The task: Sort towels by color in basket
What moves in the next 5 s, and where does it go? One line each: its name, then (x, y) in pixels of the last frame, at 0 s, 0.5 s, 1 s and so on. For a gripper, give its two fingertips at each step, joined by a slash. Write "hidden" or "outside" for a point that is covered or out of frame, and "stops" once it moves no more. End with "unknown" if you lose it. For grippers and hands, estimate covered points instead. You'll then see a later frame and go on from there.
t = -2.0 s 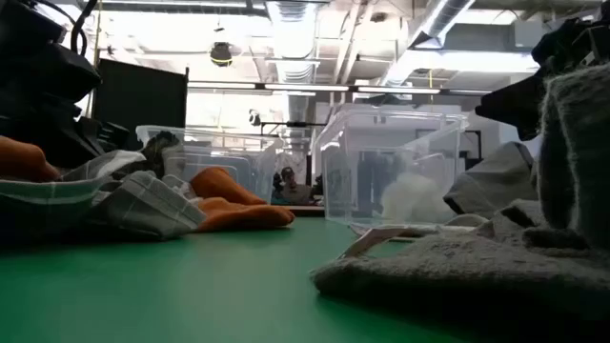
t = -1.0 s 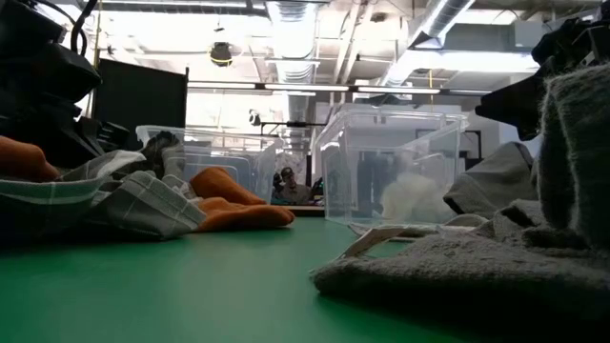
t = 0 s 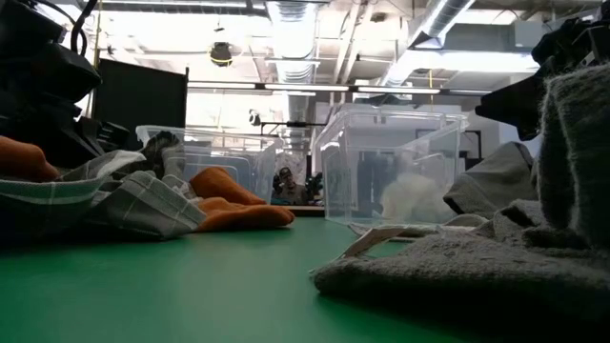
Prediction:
left gripper: (116, 168)/(136, 155) (116, 168)/(136, 155) (116, 168)/(136, 155) (116, 168)/(136, 155) (116, 168)/(136, 155) (116, 168)/(136, 155) (116, 168)/(136, 155) (118, 165)/(138, 153) (122, 160)/(141, 149) stops
right gripper: (475, 111)/(481, 98) (475, 111)/(481, 98) (475, 111)/(481, 98) (475, 111)/(481, 98) (475, 111)/(481, 98) (474, 107)/(481, 94) (470, 88)/(477, 75) (470, 66)/(474, 48) (470, 58)/(474, 41) (469, 63)/(474, 46) (470, 58)/(474, 41)

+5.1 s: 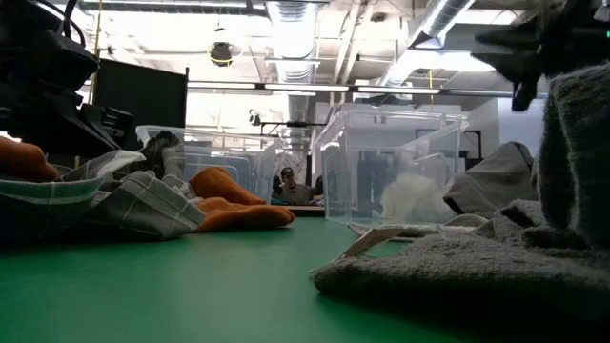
plain gray towel: (503, 186) (503, 186) (503, 186) (503, 186) (502, 188) (499, 193) (493, 199) (490, 182) (481, 140) (474, 95) (492, 96)
clear plastic bin: (389, 166) (389, 166) (389, 166) (389, 166) (389, 166) (387, 166) (380, 166) stops
right gripper: (470, 55)/(475, 37) (453, 0)/(461, 0) (464, 42)/(460, 31) (515, 104)/(518, 94) (520, 153)/(528, 145) (511, 196)/(523, 190) (503, 210)/(514, 206) (499, 174)/(507, 171) (486, 124)/(495, 121) outside outside

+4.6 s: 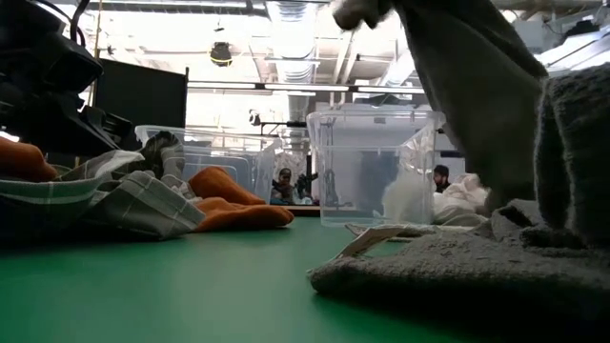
plain gray towel: (477, 91) (496, 98) (515, 105) (502, 162) (489, 198) (478, 204) (477, 204) (492, 132) (414, 34) (362, 61) (343, 117)
clear plastic bin: (376, 167) (376, 167) (376, 167) (376, 167) (376, 167) (372, 167) (368, 167) (360, 166) (351, 165) stops
right gripper: outside outside outside (524, 138)/(534, 135) (517, 194)/(526, 190) (499, 213)/(518, 209) (503, 214)/(515, 211) (505, 92)/(515, 89) outside outside (351, 96)/(360, 94)

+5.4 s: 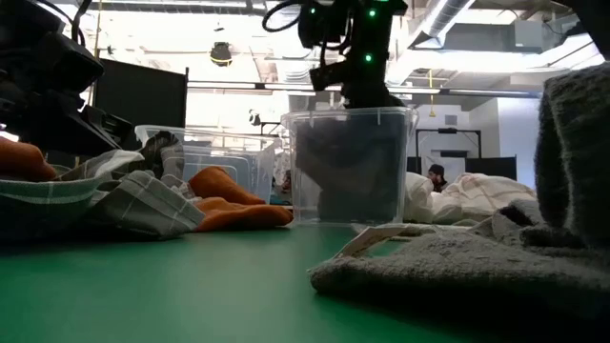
plain gray towel: (353, 160) (356, 164) (370, 176) (372, 175) stops
gray checked towel: (100, 195) (100, 195) (100, 195) (100, 195) (100, 195) (100, 196) (109, 191) (129, 175) (210, 95) (267, 91) (364, 110)
orange towel: (14, 167) (14, 167) (14, 167) (14, 167) (14, 167) (14, 167) (24, 156) (48, 129) (114, 133) (167, 191) (160, 196)
clear plastic bin: (349, 165) (354, 165) (367, 166) stops
left gripper: (129, 155)/(142, 149) (130, 153)/(142, 147) (143, 120)/(149, 117) (142, 116)/(149, 110) (140, 130)/(152, 125) (133, 166)/(162, 160) (141, 162)/(175, 156) (170, 116)/(194, 109) outside outside outside
right gripper: (360, 151)/(369, 149) (368, 152)/(376, 151) (393, 169)/(403, 167) (391, 160)/(406, 157) (388, 115)/(396, 104) (395, 78)/(391, 55) (412, 56)/(408, 32) (452, 43)/(448, 25) (474, 19)/(469, 11) (464, 11)/(459, 5) outside

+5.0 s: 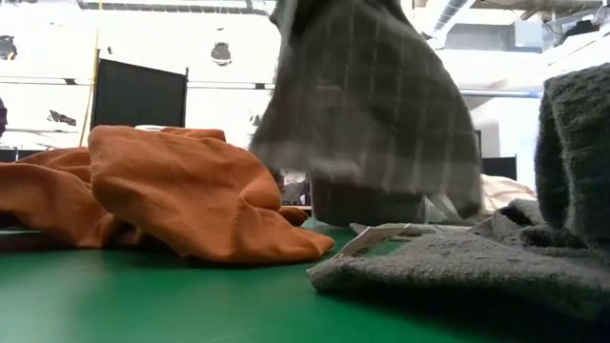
gray checked towel: (364, 110) (369, 125) (374, 140) (378, 152) (378, 152) (378, 152) (378, 152) (378, 137) (375, 89) (391, 64) (402, 102)
left gripper: outside outside outside (333, 19)/(337, 14) (330, 54)/(335, 48) (327, 88)/(333, 82) (326, 114)/(334, 109) (335, 90)/(345, 84) (341, 57)/(349, 52) outside (383, 93)/(387, 87)

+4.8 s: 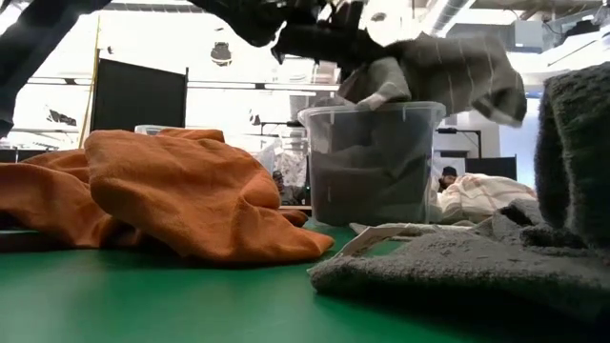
plain gray towel: (376, 171) (376, 171) (376, 167) (417, 168) (445, 173) (446, 173) (447, 173) (447, 173) (447, 174) (443, 175) (438, 176)
gray checked towel: (419, 88) (376, 124) (362, 119) (397, 115) (440, 116) (439, 105) (440, 109) (442, 112) (442, 115) (438, 117) (434, 119)
clear plastic bin: (371, 164) (371, 164) (363, 149) (401, 152) (433, 159) (433, 159) (433, 159) (434, 159) (434, 159) (429, 158) (424, 157)
left gripper: (405, 65)/(408, 59) (349, 135)/(356, 129) (338, 157)/(347, 152) (367, 147)/(376, 143) (393, 115)/(400, 109) (418, 63)/(422, 57) (409, 66)/(414, 61) (400, 69)/(406, 65) (396, 76)/(403, 72) (408, 100)/(418, 93) (419, 124)/(434, 114)

